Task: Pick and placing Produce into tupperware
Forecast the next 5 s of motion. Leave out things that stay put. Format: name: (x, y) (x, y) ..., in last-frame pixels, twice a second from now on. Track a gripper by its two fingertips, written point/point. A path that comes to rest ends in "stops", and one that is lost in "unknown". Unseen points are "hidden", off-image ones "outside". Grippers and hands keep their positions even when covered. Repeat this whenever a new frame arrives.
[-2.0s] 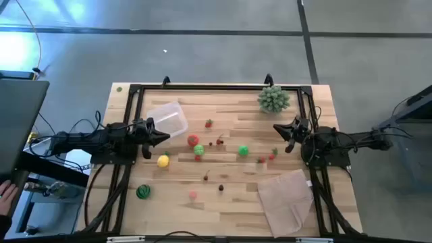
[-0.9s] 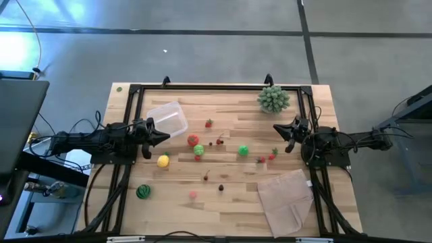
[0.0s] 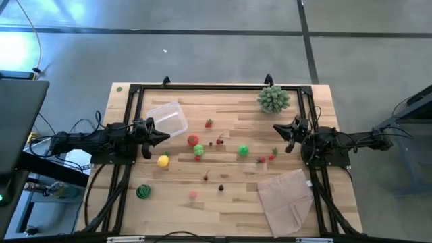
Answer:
clear plastic container: (167, 121) (167, 121) (167, 121) (167, 121) (167, 121) (167, 121) (167, 121) (174, 122) (184, 124) (190, 126) (191, 126)
robot's left gripper: (171, 137)/(171, 137) (171, 134)/(171, 134) (143, 110)/(143, 110) (147, 103)/(146, 103) (164, 107)/(164, 107) (173, 114)/(173, 114) (178, 123)/(178, 123) (191, 127)/(191, 127) (204, 132)/(204, 132) (208, 129)/(208, 129) (200, 123)/(200, 123)
robot's right gripper: (273, 126)/(273, 125) (273, 126)/(273, 125) (273, 125)/(273, 125) (280, 116)/(280, 116) (294, 100)/(294, 100) (279, 109)/(279, 109) (271, 125)/(272, 125) (274, 132)/(274, 131) (278, 139)/(278, 139) stops

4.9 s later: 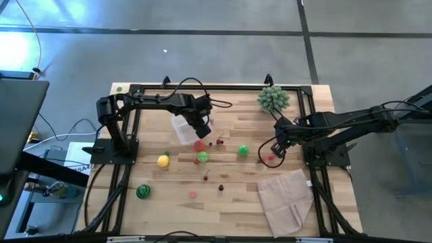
clear plastic container: (191, 126) (192, 126) (192, 121) (191, 119) (191, 119) (191, 119) (200, 128) (203, 131) (203, 130) (203, 126) (203, 124)
light green toy cabbage: (203, 157) (203, 157) (203, 157) (203, 157) (203, 157) (203, 157) (205, 164) stops
toy strawberry: (211, 123) (211, 122) (212, 122) (212, 122) (212, 122) (212, 122) hidden hidden (219, 122) stops
robot's left gripper: (200, 126)/(201, 126) (196, 114)/(196, 114) (191, 105)/(191, 105) (196, 102)/(196, 102) (192, 110)/(192, 110) (202, 126)/(202, 126) (215, 137)/(215, 137) (216, 135)/(216, 135) (212, 118)/(212, 118) (206, 110)/(206, 110) (208, 118)/(208, 118)

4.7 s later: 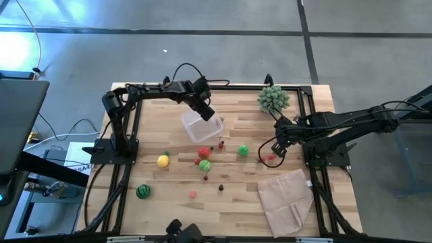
robot's left gripper: (206, 112)/(206, 112) (200, 124)/(200, 124) (191, 125)/(191, 125) (188, 124)/(188, 124) (199, 115)/(199, 115) (193, 113)/(193, 113) (181, 119)/(181, 119) (178, 121)/(178, 121) stops
robot's right gripper: (277, 138)/(278, 138) (277, 138)/(278, 138) (277, 138)/(278, 138) (277, 138)/(278, 138) (277, 138)/(278, 138) (278, 139)/(278, 139) (268, 140)/(269, 139) (254, 140)/(255, 134) (249, 143)/(249, 134) (246, 146)/(246, 137) (246, 148)/(246, 139)

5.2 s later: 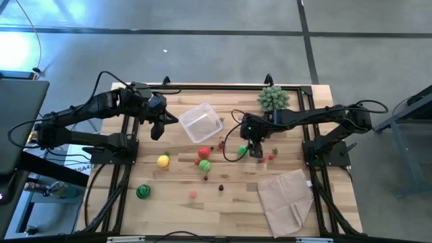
green toy lime: (243, 151) (243, 151) (243, 151) (244, 151) (244, 151) (242, 150) (232, 140) (215, 125) (206, 120) (207, 126) (207, 127)
robot's right gripper: (246, 149)/(246, 140) (245, 151)/(245, 140) (245, 155)/(244, 144) (243, 156)/(242, 145) (243, 157)/(242, 147) (243, 156)/(242, 148) (224, 142)/(224, 133) (205, 113)/(207, 105) (203, 127)/(204, 120) (206, 131)/(206, 123) (205, 132)/(206, 124)

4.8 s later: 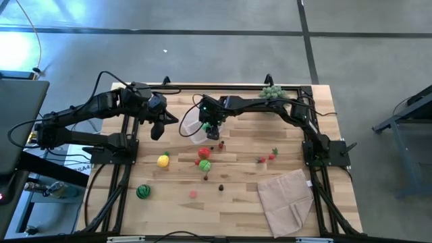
robot's right gripper: (206, 133)/(207, 124) (204, 133)/(205, 124) (204, 132)/(206, 122) (200, 124)/(203, 113) (209, 126)/(212, 116) (227, 128)/(231, 117) (237, 149)/(242, 140) (216, 168)/(217, 158) (206, 173)/(208, 162) (203, 171)/(206, 161) (201, 170)/(204, 160)

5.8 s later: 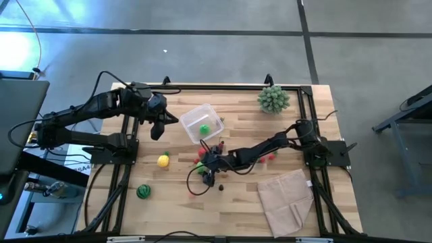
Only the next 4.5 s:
light green toy cabbage: (202, 167) (202, 167) (201, 167) (198, 166) (195, 147) (200, 123) (204, 115) stops
robot's right gripper: (198, 173)/(201, 161) (198, 172)/(201, 162) (199, 171)/(201, 163) (195, 172)/(197, 163) (190, 149)/(192, 139) (199, 128)/(202, 119) (203, 115)/(206, 108) (201, 123)/(203, 116) (201, 123)/(204, 115) (198, 121)/(202, 113)

